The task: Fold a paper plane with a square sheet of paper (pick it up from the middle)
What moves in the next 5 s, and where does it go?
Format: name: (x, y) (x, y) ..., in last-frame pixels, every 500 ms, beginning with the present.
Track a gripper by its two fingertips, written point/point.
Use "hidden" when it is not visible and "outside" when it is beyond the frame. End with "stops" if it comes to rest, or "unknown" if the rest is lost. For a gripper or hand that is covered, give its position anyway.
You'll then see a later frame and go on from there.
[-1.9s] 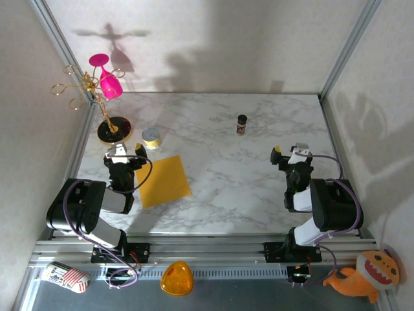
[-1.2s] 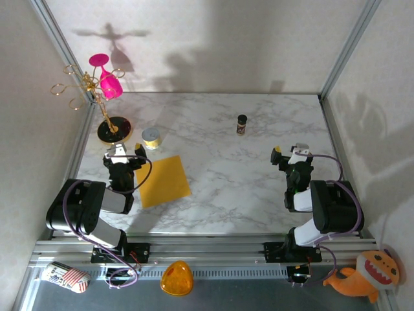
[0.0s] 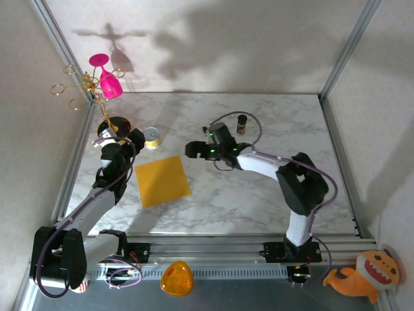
orange sheet of paper: (162, 181) (178, 178) (194, 174) (210, 171) (215, 170) (215, 170) (212, 172) (207, 177) stops
robot's left gripper: (119, 143)/(135, 131) (113, 145)/(130, 131) (115, 145)/(133, 132) (132, 144)/(151, 133) (164, 153)/(183, 144) (205, 166)/(226, 162) (201, 172)/(222, 172) (195, 175)/(216, 178) stops
robot's right gripper: (187, 151)/(202, 152) (161, 171)/(174, 168) (167, 170)/(181, 167) (211, 164)/(225, 162) (223, 144)/(242, 148) (258, 138)/(277, 148) stops

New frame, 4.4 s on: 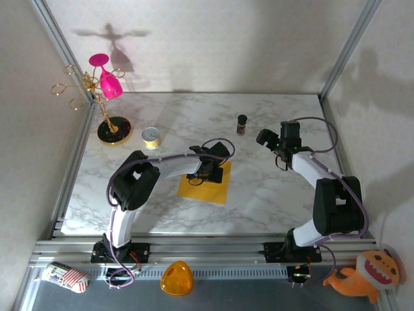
orange sheet of paper: (205, 179) (206, 179) (206, 176) (213, 165) (209, 169) (206, 173) stops
robot's left gripper: (196, 175)/(215, 178) (198, 175)/(215, 178) (201, 175)/(209, 176) (210, 161)/(215, 160) (203, 167)/(208, 166) (198, 171)/(202, 170) (198, 172)/(202, 171) (187, 177)/(197, 173) (192, 177)/(201, 174) stops
robot's right gripper: (262, 137)/(280, 147) (261, 138)/(279, 148) (260, 138)/(277, 148) (252, 138)/(266, 147) (230, 154)/(240, 160) (215, 163)/(217, 163) (211, 168)/(211, 168) (211, 168)/(211, 169) (209, 167)/(211, 169) (216, 158)/(220, 161) (217, 158)/(221, 161)

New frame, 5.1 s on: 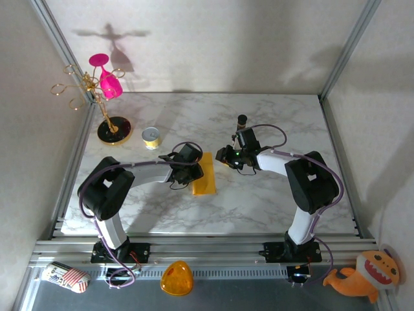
robot's left gripper: (191, 177)/(199, 174) (191, 178)/(199, 175) (191, 178)/(199, 175) (191, 178)/(199, 175) (190, 176)/(199, 172) (199, 162)/(203, 159) (204, 168)/(205, 168) (203, 171)/(204, 171) (187, 172)/(187, 171) (196, 169)/(196, 169) (197, 178)/(197, 178)
robot's right gripper: (217, 159)/(221, 161) (213, 164)/(217, 165) (209, 167)/(211, 168) (209, 170)/(211, 170) (211, 170)/(212, 171) (211, 171)/(212, 171) stops

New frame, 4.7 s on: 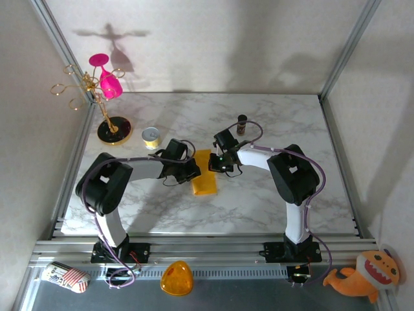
robot's left gripper: (200, 175)/(200, 175) (193, 181)/(193, 181) (195, 169)/(196, 169) (188, 176)/(188, 176) (201, 174)/(201, 174) (198, 184)/(198, 184) (197, 191)/(197, 191) (195, 196)/(195, 196) (196, 175)/(196, 175) (200, 165)/(200, 165) (193, 163)/(193, 163)

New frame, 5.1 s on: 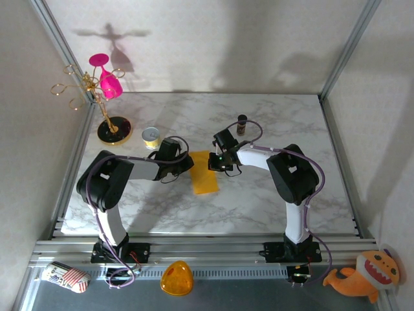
orange sheet of paper: (202, 172) (202, 172) (202, 172) (202, 172) (204, 171) (207, 168) (208, 169) stops
robot's left gripper: (191, 163)/(191, 163) (195, 158)/(195, 158) (191, 156)/(191, 156) (188, 149)/(188, 149) (195, 151)/(195, 151) (197, 156)/(197, 156) (199, 160)/(199, 160) stops
robot's right gripper: (213, 171)/(213, 171) (213, 171)/(213, 171) (213, 172)/(213, 172) (213, 171)/(213, 171) (213, 170)/(213, 170) (216, 163)/(218, 163) (206, 173)/(207, 173) (204, 178)/(204, 178) (203, 177)/(204, 177) (205, 183)/(206, 183) (212, 193)/(212, 193)

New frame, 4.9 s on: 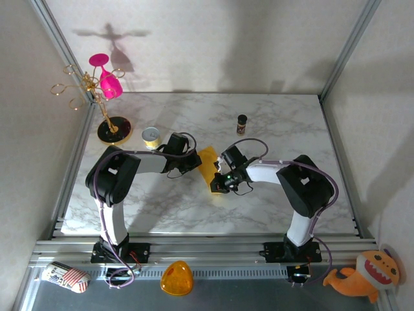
robot's left gripper: (200, 163)/(200, 163) (197, 153)/(200, 150) (180, 150)/(187, 144) (179, 156)/(187, 148) (196, 159)/(202, 154) (199, 164)/(202, 161) (199, 164)/(202, 161) (199, 160)/(203, 157) (196, 164)/(199, 163) stops
robot's right gripper: (211, 192)/(212, 192) (212, 167)/(213, 167) (207, 171)/(212, 171) (205, 165)/(209, 167) (213, 154)/(221, 159) (219, 168)/(227, 172) (218, 176)/(225, 178) (218, 178)/(225, 180) (218, 178)/(225, 180) (217, 179)/(223, 181) (216, 179)/(222, 181)

